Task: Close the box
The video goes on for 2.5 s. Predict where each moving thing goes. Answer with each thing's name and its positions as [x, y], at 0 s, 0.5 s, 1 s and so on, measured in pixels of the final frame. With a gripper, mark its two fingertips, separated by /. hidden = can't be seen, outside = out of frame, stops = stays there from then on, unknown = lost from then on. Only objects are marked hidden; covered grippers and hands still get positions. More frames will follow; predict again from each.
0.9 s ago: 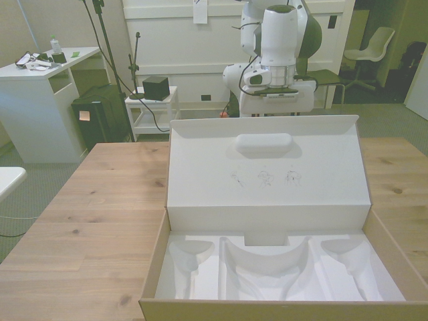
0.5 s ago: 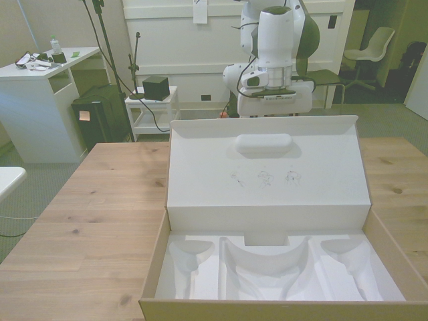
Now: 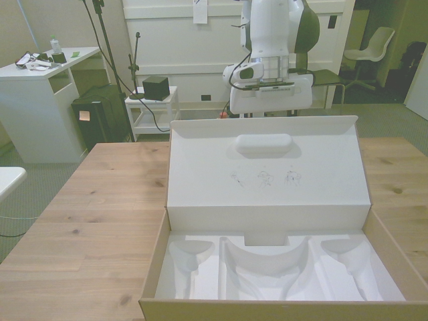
cardboard box lid: [267, 165] [267, 162] [270, 159] [278, 170] [281, 206] [283, 243]
gripper: [256, 145]/[285, 143] [260, 143]/[294, 140] [254, 129]/[296, 125] [266, 139]/[314, 133] [282, 150]/[328, 143] [292, 150]/[329, 146]

